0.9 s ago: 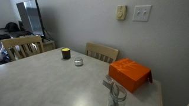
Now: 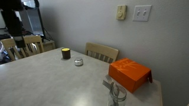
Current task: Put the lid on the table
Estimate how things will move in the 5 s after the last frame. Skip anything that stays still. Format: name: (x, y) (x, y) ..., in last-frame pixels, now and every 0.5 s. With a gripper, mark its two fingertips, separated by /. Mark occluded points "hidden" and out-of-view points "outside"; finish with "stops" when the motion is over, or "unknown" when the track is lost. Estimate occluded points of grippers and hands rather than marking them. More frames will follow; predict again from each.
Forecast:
gripper: (22, 47)/(21, 42) (54, 35)/(46, 34) (59, 35)/(50, 34) (67, 42)/(61, 40) (74, 47)/(67, 45) (75, 46)/(67, 44) (76, 47)/(68, 46) (79, 55)/(71, 53) (81, 58)/(74, 56) (82, 58)/(76, 56) (82, 56)/(76, 54)

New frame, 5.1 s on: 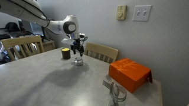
round silver lid: (79, 59) (79, 59) (79, 59) (79, 59) (79, 59) (79, 59) (79, 56) (77, 59) (69, 66) (65, 69) (64, 69)
gripper: (81, 56)/(75, 54) (82, 58)/(76, 56) (83, 58)/(76, 56) (81, 59)/(75, 56) (82, 59)/(76, 57) (81, 60)/(77, 58) (81, 59)/(77, 57) (81, 57)/(76, 55) (72, 69)/(69, 66) (67, 70)/(65, 67) (66, 70)/(63, 66)

